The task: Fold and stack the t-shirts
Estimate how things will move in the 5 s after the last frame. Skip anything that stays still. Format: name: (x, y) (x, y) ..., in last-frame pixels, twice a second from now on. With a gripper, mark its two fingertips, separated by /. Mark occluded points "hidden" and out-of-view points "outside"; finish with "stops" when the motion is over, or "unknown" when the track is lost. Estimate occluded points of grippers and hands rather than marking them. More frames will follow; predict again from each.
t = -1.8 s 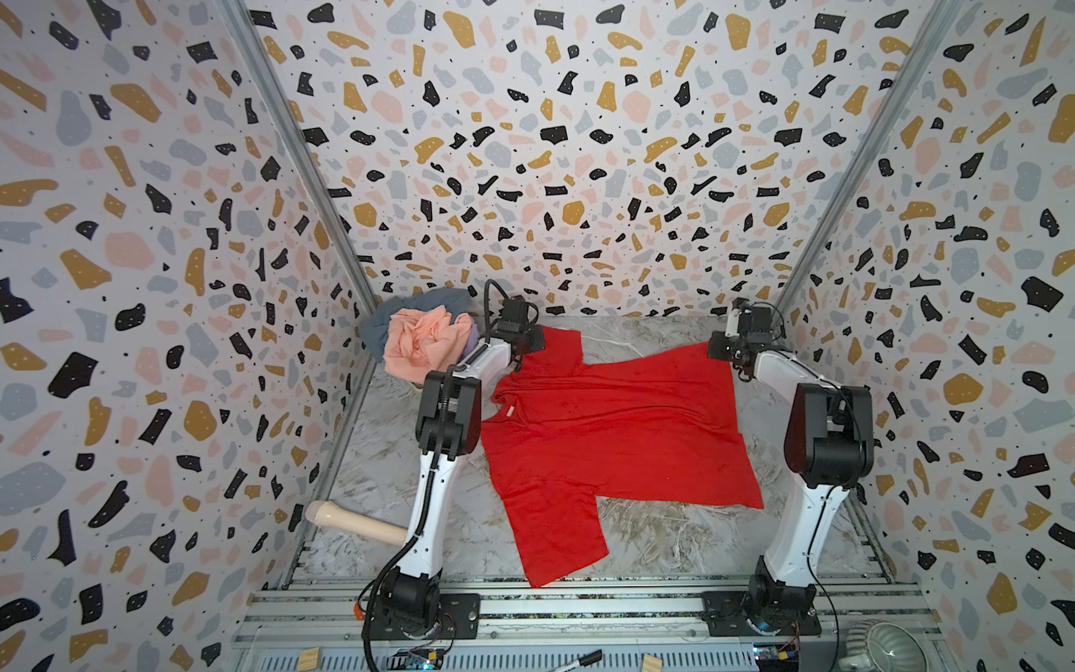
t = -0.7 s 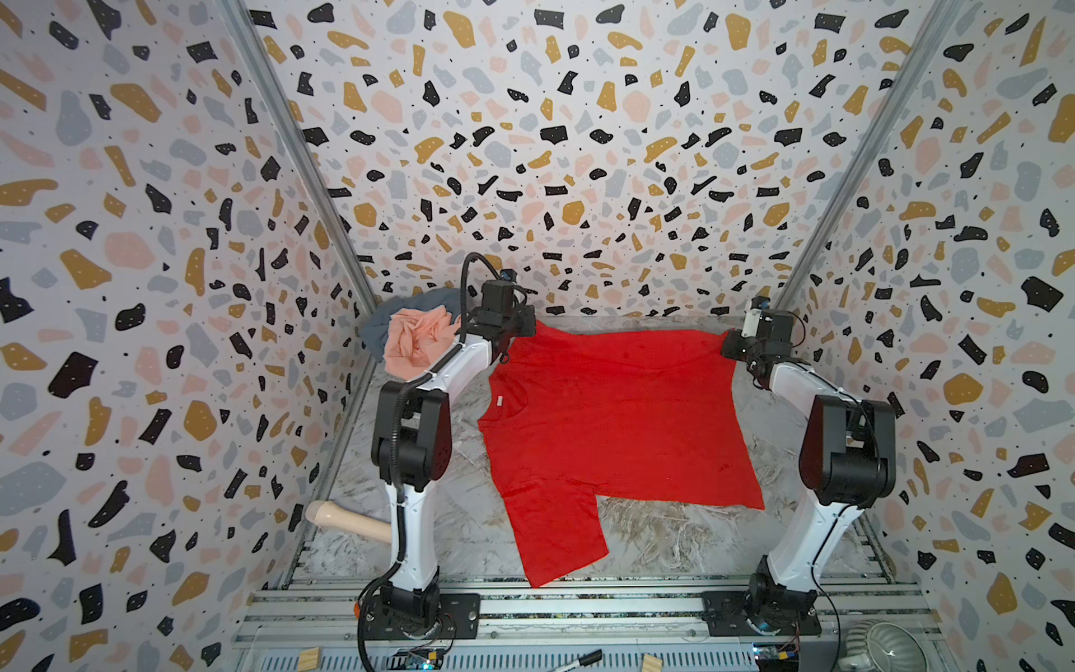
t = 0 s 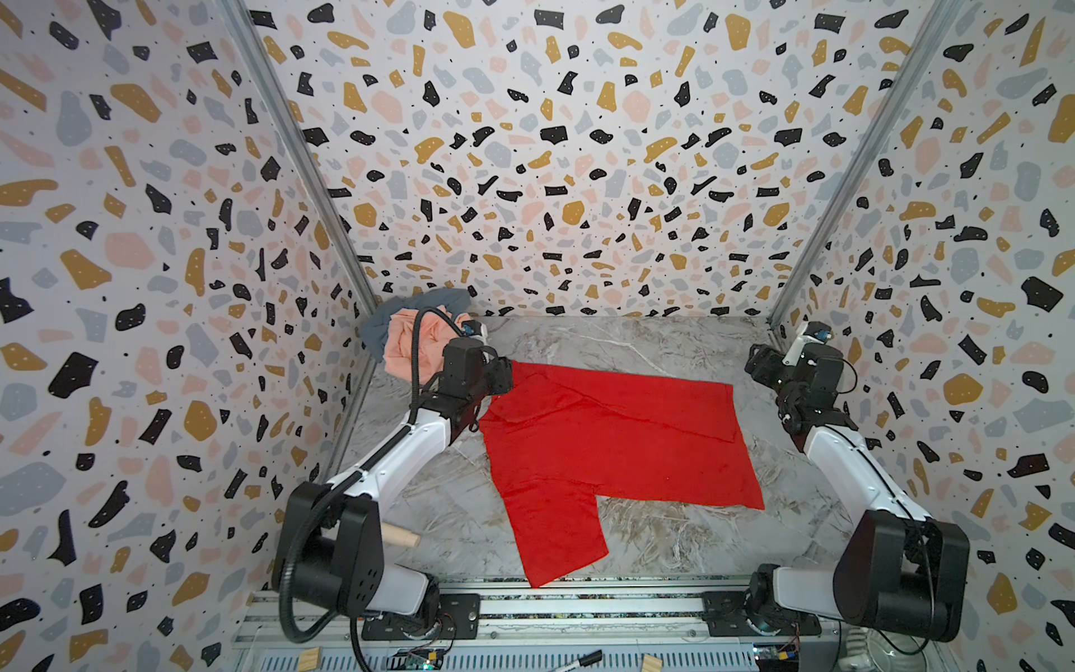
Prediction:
robot's left gripper: (489, 366)/(512, 363) (492, 403)/(513, 399) (491, 403)/(508, 398) (492, 401)/(504, 397) (491, 401)/(499, 398) (490, 406)/(496, 405) (492, 401)/(492, 401) (497, 384)/(497, 384) (496, 383)/(497, 383) (494, 386)/(498, 385) (488, 408)/(498, 405)
robot's right gripper: (752, 347)/(778, 360) (727, 398)/(750, 413) (728, 399)/(751, 415) (731, 400)/(754, 415) (732, 400)/(754, 415) (733, 400)/(755, 416) (732, 403)/(755, 419) (723, 421)/(739, 432) (719, 425)/(727, 430) stops

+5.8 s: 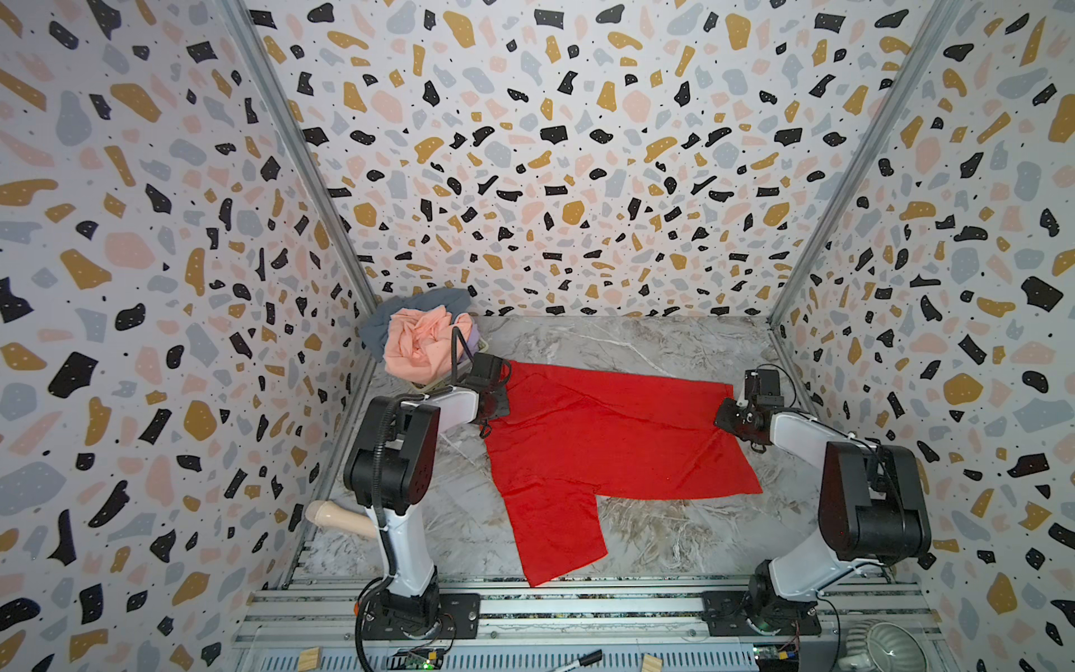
red t-shirt: (606, 450) (606, 450) (606, 450) (606, 450) (608, 431) (608, 428) (608, 427) (608, 434) (608, 442) (610, 437) (612, 425)
robot's left gripper: (493, 406)/(493, 406) (491, 403)/(491, 403) (492, 402)/(492, 402) (501, 357)/(501, 357) (522, 285)/(522, 285) (529, 264)/(529, 264) (533, 265)/(533, 265) (521, 305)/(521, 305) (495, 340)/(517, 340) (518, 367)/(539, 365) (525, 386)/(545, 382)
robot's right gripper: (725, 418)/(726, 419) (723, 416)/(729, 420) (726, 416)/(726, 416) (732, 376)/(732, 377) (730, 326)/(730, 326) (733, 315)/(733, 315) (726, 322)/(727, 323) (725, 336)/(725, 336) (747, 350)/(761, 363) (699, 357)/(713, 366) (689, 372)/(703, 382)

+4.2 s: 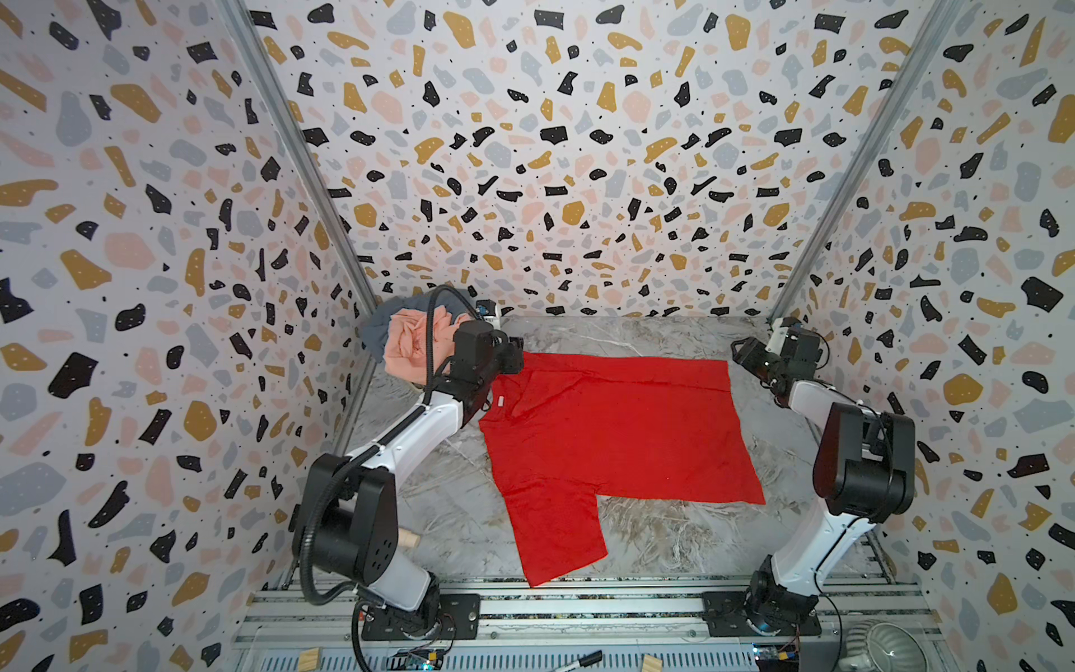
red t-shirt: (608, 445) (611, 432) (613, 419) (611, 405) stops
robot's left gripper: (502, 341)/(524, 341) (522, 379)/(543, 377) (527, 389)/(546, 385) (532, 361)/(550, 356) (531, 382)/(553, 379) (539, 500)/(562, 498) (546, 529)/(566, 527) (551, 527)/(551, 527) (549, 519)/(549, 519) (535, 513)/(535, 513) (548, 451)/(549, 451)
robot's right gripper: (731, 343)/(745, 354) (692, 370)/(706, 380) (688, 364)/(702, 374) (683, 343)/(695, 352) (708, 359)/(726, 369) (730, 440)/(754, 456) (741, 444)/(765, 464) (737, 451)/(758, 471) (739, 439)/(746, 445) (750, 452)/(750, 452) (754, 441)/(755, 442)

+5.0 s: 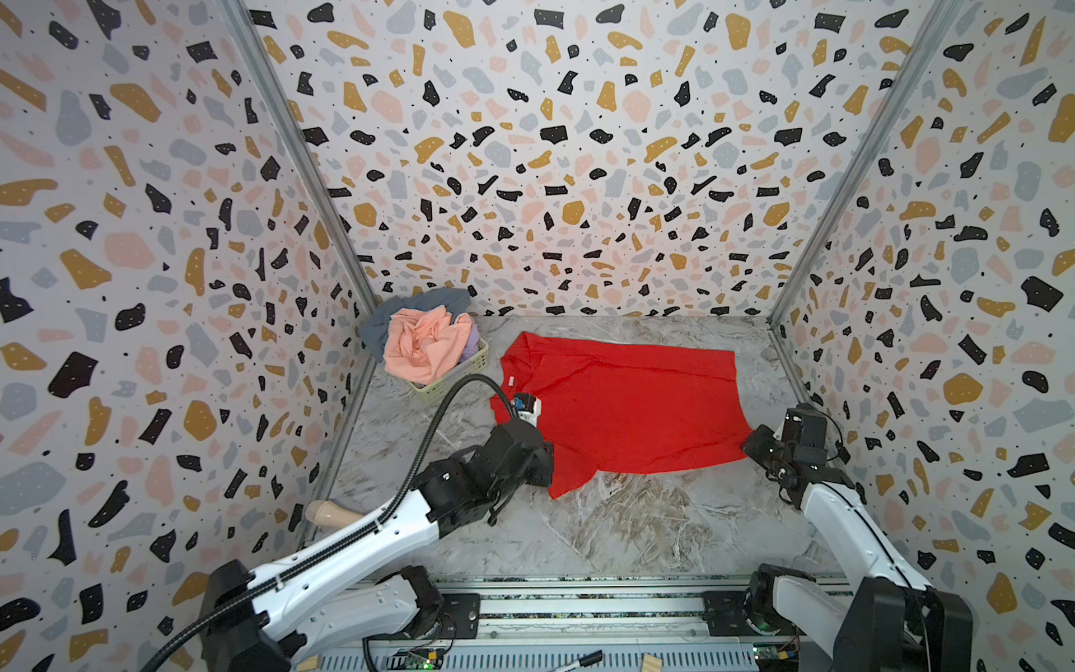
red t-shirt: (618, 407) (618, 392) (619, 387) stops
robot's left gripper: (548, 443)/(548, 443) (536, 365)/(536, 365) (541, 353)/(541, 353) (540, 332)/(548, 333) (516, 334)/(533, 334) (518, 388)/(535, 386) (515, 401)/(532, 399) (515, 406)/(532, 404) (518, 403)/(535, 401) (521, 393)/(537, 390) (521, 392)/(538, 390)
robot's right gripper: (754, 439)/(754, 439) (746, 412)/(746, 412) (741, 402)/(741, 402) (737, 396)/(746, 405) (748, 380)/(761, 395) (715, 400)/(721, 405) (713, 372)/(724, 380) (720, 363)/(733, 373) (714, 383)/(728, 397) stops

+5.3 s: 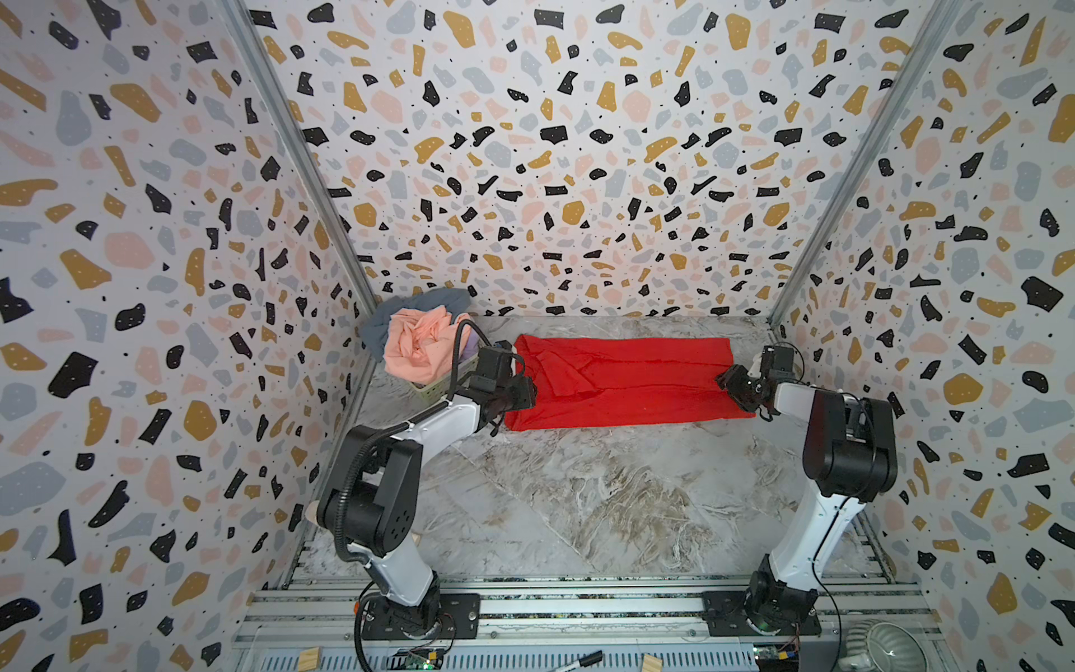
red t-shirt: (621, 381) (621, 381) (621, 381) (622, 381) (625, 385) (625, 385) (625, 385) (623, 390) (614, 405) (603, 422) (603, 423)
robot's left gripper: (521, 392)/(538, 389) (521, 399)/(538, 396) (531, 403)/(548, 399) (523, 396)/(539, 391) (523, 387)/(539, 384) (579, 335)/(595, 337) (556, 385)/(573, 386) (541, 368)/(557, 365) (563, 348)/(579, 346) (568, 362)/(584, 362) (609, 372)/(625, 372)
robot's right gripper: (717, 377)/(729, 391) (717, 354)/(728, 367) (695, 352)/(710, 362) (694, 375)/(709, 385) (697, 371)/(714, 381) (697, 361)/(715, 370) (705, 362)/(723, 370) (682, 386)/(699, 393) (625, 465)/(643, 469) (626, 443)/(646, 446) (638, 463)/(658, 464)

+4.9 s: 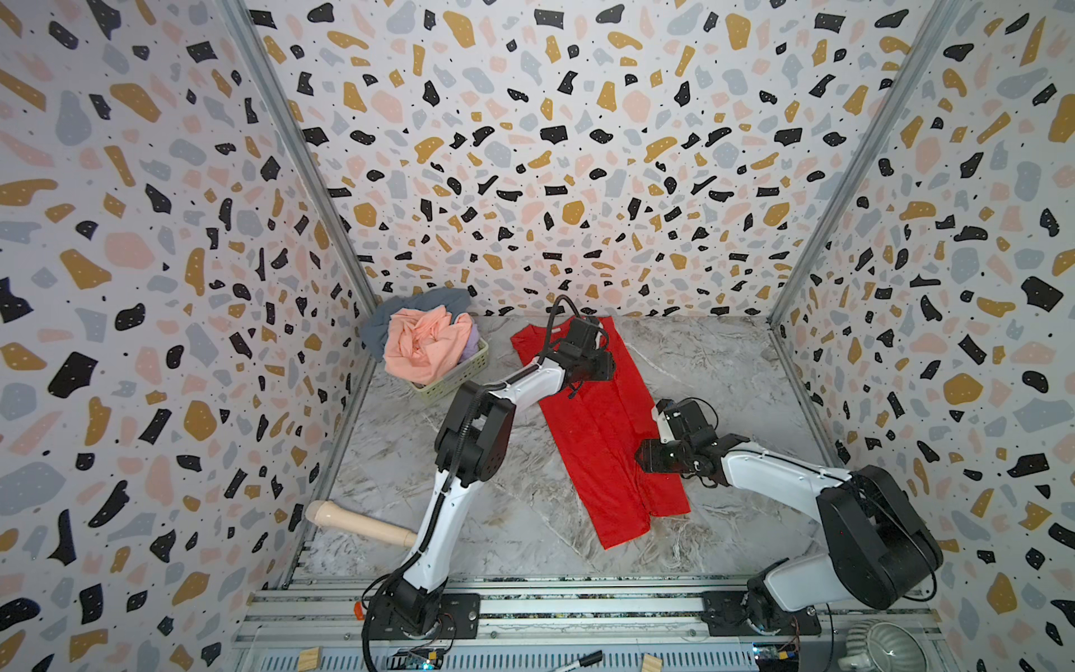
robot's left gripper: (603, 367)/(619, 367) (615, 380)/(630, 378) (626, 374)/(632, 373) (629, 377)/(630, 377) (630, 378)/(630, 378) (630, 381)/(631, 381) (632, 382)/(632, 382) (632, 381)/(633, 381) (633, 380)/(634, 380) (635, 380)/(635, 380) (636, 365)/(636, 365)
robot's right gripper: (636, 457)/(655, 458) (640, 471)/(657, 471) (656, 483)/(673, 483) (650, 488)/(670, 488) (660, 494)/(681, 496) (680, 494)/(703, 498) (667, 510)/(686, 510) (671, 513)/(679, 512) (676, 512)/(680, 512) (678, 507)/(678, 507) (670, 501)/(670, 501)

